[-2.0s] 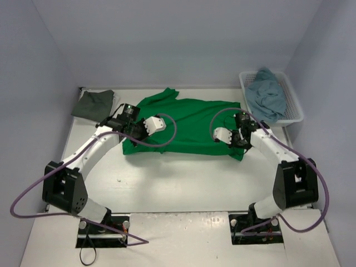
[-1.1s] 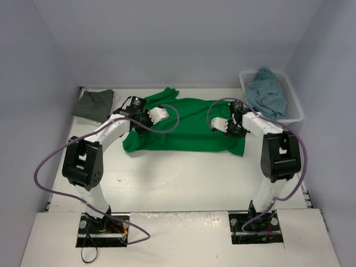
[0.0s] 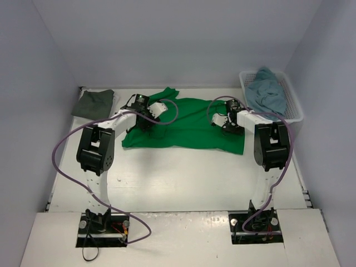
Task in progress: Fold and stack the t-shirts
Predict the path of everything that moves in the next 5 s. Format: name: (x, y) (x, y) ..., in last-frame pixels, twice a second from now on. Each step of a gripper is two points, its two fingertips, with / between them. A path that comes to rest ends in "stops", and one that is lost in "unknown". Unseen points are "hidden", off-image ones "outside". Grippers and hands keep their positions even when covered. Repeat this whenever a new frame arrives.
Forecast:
green t-shirt: (184, 123) (184, 123) (183, 124) (179, 128) (179, 134) stops
robot's left gripper: (142, 121)/(147, 127) (141, 122)/(146, 127) (140, 125)/(145, 131) (136, 134)/(141, 140) (132, 141)/(136, 148) (129, 117)/(135, 125) (137, 106)/(143, 112) stops
robot's right gripper: (240, 135)/(241, 132) (230, 130)/(231, 128) (223, 141)/(223, 141) (223, 152)/(223, 152) (224, 162)/(225, 161) (224, 138)/(226, 134) (236, 119)/(241, 115) (234, 110)/(239, 106) (228, 111)/(233, 108) (229, 113)/(234, 109) (231, 117)/(235, 114)

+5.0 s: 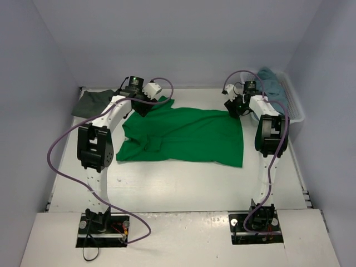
robot's left gripper: (139, 107)/(145, 113) (144, 100)/(150, 105) (154, 106)/(160, 111) (155, 98)/(162, 104) (157, 96)/(164, 101) (160, 101)/(162, 102) (160, 102)/(161, 103) (152, 99)/(154, 100) (151, 96)/(155, 100) (154, 99)/(161, 102) (157, 102)/(158, 103)
robot's right gripper: (231, 117)/(236, 113) (233, 116)/(233, 116) (233, 116)/(233, 116) (232, 116)/(232, 116) (232, 116)/(232, 116) (232, 117)/(232, 117) (232, 117)/(232, 117) (230, 118)/(230, 118) stops

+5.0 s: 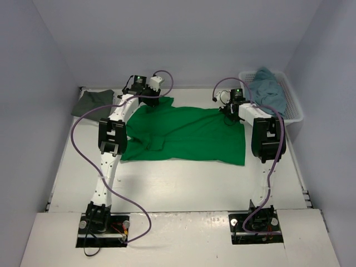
robot's left gripper: (157, 102)/(158, 103) (158, 103)/(158, 103) (156, 100)/(156, 100) (155, 99)/(155, 99) (155, 100)/(155, 100) (153, 100)/(153, 100) (152, 101)/(152, 101) (152, 103)/(152, 103) (150, 102)/(150, 102) (148, 108)/(148, 108) (145, 114)/(145, 114)
robot's right gripper: (229, 120)/(229, 120) (229, 120)/(229, 120) (229, 120)/(229, 120) (230, 124)/(230, 124) (233, 126)/(233, 126) (232, 110)/(232, 110) (233, 109)/(233, 109) (235, 112)/(235, 112) (236, 113)/(236, 113) (235, 117)/(235, 117) (237, 117)/(237, 117)

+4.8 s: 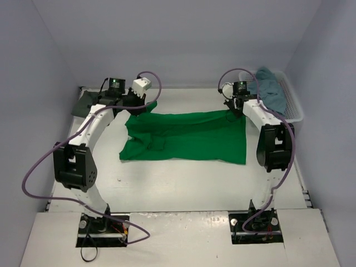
green t-shirt: (184, 136) (182, 141) (181, 146) (181, 147) stops
robot's left gripper: (146, 110)/(146, 110) (143, 124)/(143, 124) (140, 134)/(140, 134) (139, 141)/(139, 141) (137, 151)/(137, 151) (135, 147)/(135, 147) (139, 146)/(140, 147) (137, 148)/(140, 151) (133, 139)/(139, 145) (134, 140)/(141, 146) (136, 141)/(143, 146)
robot's right gripper: (238, 114)/(238, 114) (234, 122)/(234, 122) (231, 140)/(234, 137) (235, 148)/(237, 145) (237, 150)/(239, 147) (236, 151)/(238, 149) (231, 145)/(231, 145) (224, 151)/(224, 151) (220, 152)/(221, 151) (216, 140)/(220, 136) (216, 145)/(222, 140)

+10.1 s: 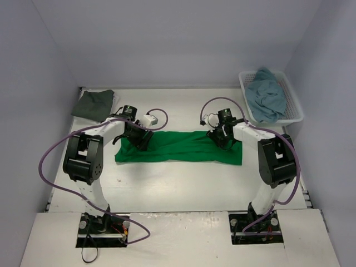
green t-shirt: (180, 147) (179, 145) (178, 144) (178, 143) (176, 140) (173, 143) (172, 149) stops
robot's left gripper: (139, 144)/(145, 149) (138, 140)/(144, 145) (138, 135)/(144, 140) (138, 133)/(145, 137) (139, 127)/(146, 131) (144, 116)/(151, 119) (155, 114)/(163, 118) (162, 113)/(172, 117) (157, 113)/(168, 116) (148, 108)/(159, 112) (144, 107)/(155, 111)
robot's right gripper: (217, 147)/(220, 144) (220, 148)/(220, 148) (216, 151)/(216, 151) (214, 155)/(215, 154) (212, 156)/(212, 155) (201, 165)/(201, 165) (185, 182)/(185, 182) (178, 186)/(178, 177) (182, 178)/(186, 163) (183, 181)/(187, 165) (184, 172)/(184, 171)

